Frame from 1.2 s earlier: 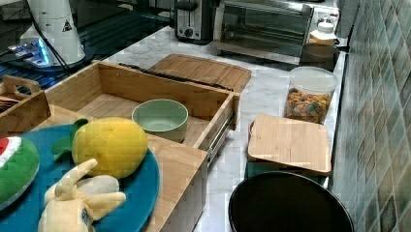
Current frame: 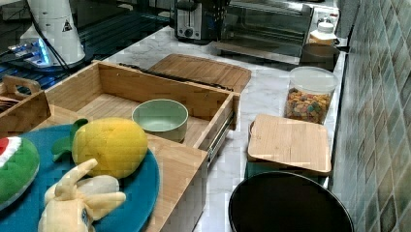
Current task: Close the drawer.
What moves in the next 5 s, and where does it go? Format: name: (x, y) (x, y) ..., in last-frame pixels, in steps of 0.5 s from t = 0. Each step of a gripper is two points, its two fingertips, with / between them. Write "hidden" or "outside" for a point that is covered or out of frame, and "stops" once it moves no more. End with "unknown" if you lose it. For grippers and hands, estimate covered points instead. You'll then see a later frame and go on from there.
wooden drawer with black handle: (145, 110) (145, 110) (145, 110) (145, 110) (145, 110) (145, 110) (145, 110) (129, 128) (114, 145) (98, 163) (95, 167)
black robot gripper: (215, 40)/(218, 39) (207, 45)/(210, 44) (203, 51)/(206, 50) (204, 57)/(207, 57) (203, 65)/(206, 64) (202, 72)/(205, 71) (195, 78)/(198, 78) (177, 95)/(181, 94) (159, 112)/(163, 111) (141, 129)/(145, 127) (138, 133)/(142, 131)

